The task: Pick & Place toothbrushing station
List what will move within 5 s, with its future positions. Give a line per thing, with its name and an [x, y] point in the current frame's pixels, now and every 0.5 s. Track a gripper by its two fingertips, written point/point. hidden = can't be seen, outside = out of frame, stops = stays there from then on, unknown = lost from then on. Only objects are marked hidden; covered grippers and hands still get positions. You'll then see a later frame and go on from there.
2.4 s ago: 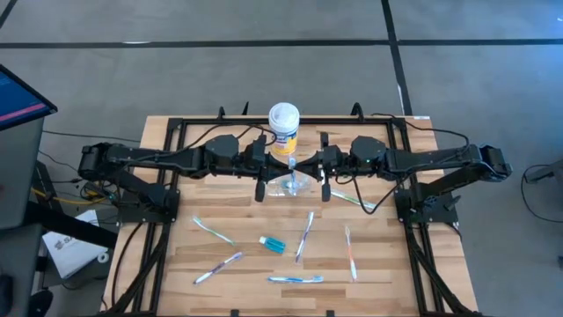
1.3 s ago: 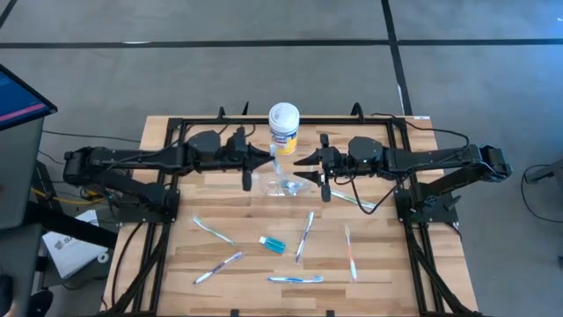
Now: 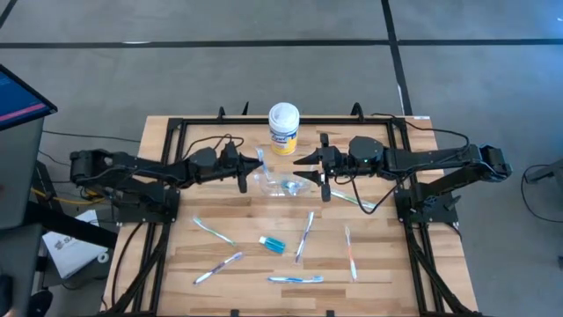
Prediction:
robot's left gripper: [262, 162]/[262, 162] [267, 167]/[267, 167] [266, 167]/[267, 169] [265, 163]/[268, 170] [255, 153]/[261, 161] [243, 165]/[247, 174] [235, 193]/[238, 202] [223, 214]/[224, 224] [209, 221]/[210, 232] [204, 221]/[205, 231] [201, 220]/[202, 230]

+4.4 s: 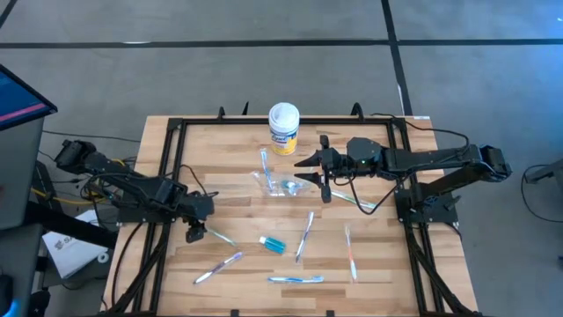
green and white toothbrush: [214, 232] [213, 231] [212, 231] [215, 228] [219, 223] [228, 222] [244, 221] [254, 219] stops
robot's left gripper: [204, 221]/[205, 231] [201, 220]/[202, 230] [200, 220]/[201, 229] [200, 221]/[200, 226] [202, 226]/[203, 226] [212, 227]/[212, 227] [228, 230]/[228, 230] [242, 231]/[242, 231] [247, 225]/[247, 225] stops
robot's right gripper: [294, 175]/[294, 166] [294, 175]/[294, 166] [294, 175]/[294, 167] [294, 175]/[294, 167] [294, 175]/[294, 167] [294, 176]/[295, 167] [297, 189]/[296, 180] [298, 195]/[297, 186] [294, 202]/[293, 194] [281, 204]/[281, 197] [269, 201]/[268, 197]

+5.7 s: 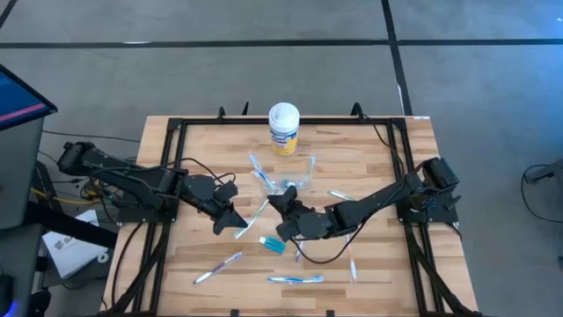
green and white toothbrush: [255, 217] [255, 216] [256, 215] [258, 218] [261, 224] [263, 227] [263, 220] [262, 213] [261, 209] stops
robot's left gripper: [247, 226]/[247, 226] [247, 226]/[247, 226] [248, 224]/[248, 225] [245, 217]/[244, 221] [245, 206]/[243, 211] [245, 203]/[244, 209] [247, 195]/[246, 202] [254, 196]/[252, 205] [257, 194]/[254, 209] [256, 199]/[252, 214] [264, 203]/[261, 216]
robot's right gripper: [269, 199]/[268, 196] [269, 197]/[269, 197] [270, 198]/[270, 198] [270, 201]/[270, 201] [270, 204]/[270, 204] [276, 211]/[276, 211] [274, 205]/[274, 205] [273, 200]/[273, 200] stops

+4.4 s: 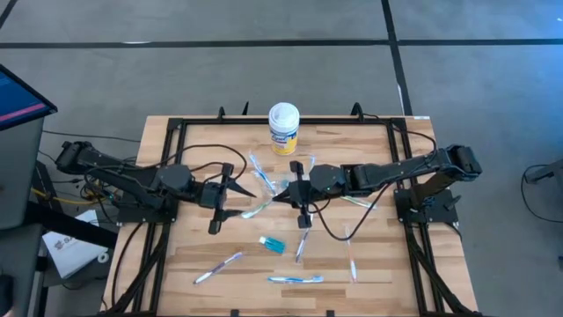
green and white toothbrush: [260, 208] [259, 208] [259, 207] [261, 201] [262, 196] [262, 181] [259, 166] [257, 160] [264, 166] [268, 170] [267, 172]
robot's left gripper: [256, 197]/[253, 212] [263, 204]/[260, 217] [262, 207]/[260, 215] [260, 212]/[260, 213] [263, 201]/[263, 202] [267, 172]/[267, 173] [264, 154]/[264, 155] [262, 148]/[262, 149] [271, 155]/[271, 155] [273, 153]/[273, 154] [272, 161]/[272, 162]
robot's right gripper: [273, 199]/[273, 199] [272, 199]/[272, 199] [272, 200]/[272, 200] [272, 199]/[272, 199] [279, 195]/[278, 190] [292, 202]/[291, 196] [298, 202]/[297, 196] stops

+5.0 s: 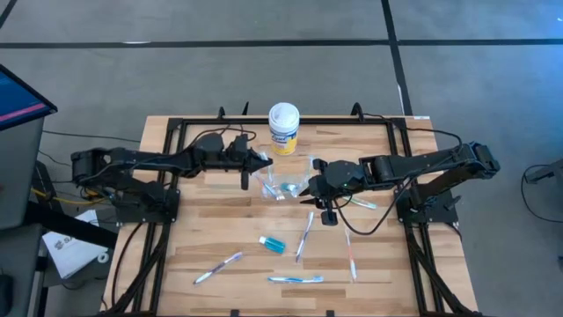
robot's left gripper: [272, 161]/[272, 162] [275, 167]/[275, 168] [277, 173]/[277, 173] [277, 172]/[277, 175] [274, 165]/[275, 171] [267, 158]/[267, 165] [264, 167]/[264, 174] [265, 181]/[263, 189] stops
robot's right gripper: [300, 202]/[299, 196] [300, 202]/[299, 196] [300, 202]/[299, 196] [300, 202]/[300, 197] [301, 203]/[300, 197] [307, 204]/[307, 198] [319, 203]/[319, 197] [334, 201]/[336, 197] [350, 199]/[351, 195] [361, 200]/[362, 196] [360, 202]/[363, 195]

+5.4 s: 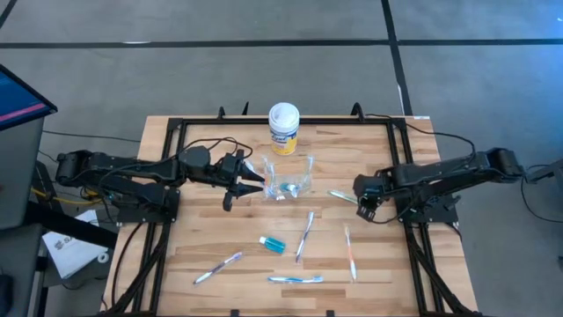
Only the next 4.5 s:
green and white toothbrush: [353, 200] [353, 200] [353, 200] [353, 200] [349, 197] [345, 194] [340, 191] [327, 189] [309, 190] [292, 192]
robot's right gripper: [361, 203]/[364, 197] [362, 206]/[366, 199] [363, 205]/[366, 199] [365, 206]/[367, 201] [364, 205]/[364, 204] [362, 200]/[362, 200] [356, 191]/[356, 191] [343, 184]/[343, 184] [324, 182]/[324, 182] [306, 181]/[306, 181]

